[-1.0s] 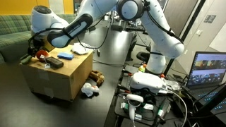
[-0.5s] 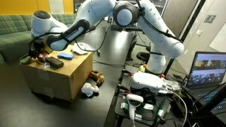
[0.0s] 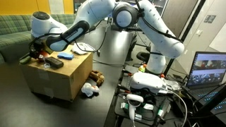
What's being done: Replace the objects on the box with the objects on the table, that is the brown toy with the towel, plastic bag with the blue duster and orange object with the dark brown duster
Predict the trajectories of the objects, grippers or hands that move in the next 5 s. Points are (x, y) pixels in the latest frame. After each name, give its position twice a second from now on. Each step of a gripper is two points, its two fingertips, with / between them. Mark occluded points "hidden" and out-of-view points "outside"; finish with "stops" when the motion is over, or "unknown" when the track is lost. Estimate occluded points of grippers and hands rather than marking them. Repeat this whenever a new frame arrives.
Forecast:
orange plush vegetable with green leaves: (36, 57) (34, 55) (33, 54) (31, 52) (28, 48) (41, 50) (65, 58) (86, 71) (98, 88) (97, 98) (90, 103)
gripper: (43, 51)/(35, 58) (42, 53)/(37, 57) (40, 54)/(38, 55) (33, 49)/(31, 50) (29, 45)/(27, 47) (44, 46)/(42, 48) (65, 54)/(64, 55) (86, 68)/(86, 70) (100, 84)/(100, 86) (99, 97)/(98, 100) (91, 101)/(90, 103)

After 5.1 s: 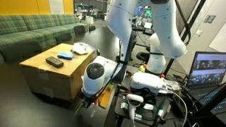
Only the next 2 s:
orange plush vegetable with green leaves: (88, 105) (87, 108) (86, 111) (86, 113) (86, 113)
gripper: (90, 101)/(89, 103) (88, 98)/(83, 107) (86, 95)/(79, 107) (92, 83)/(87, 95) (99, 66)/(95, 76)

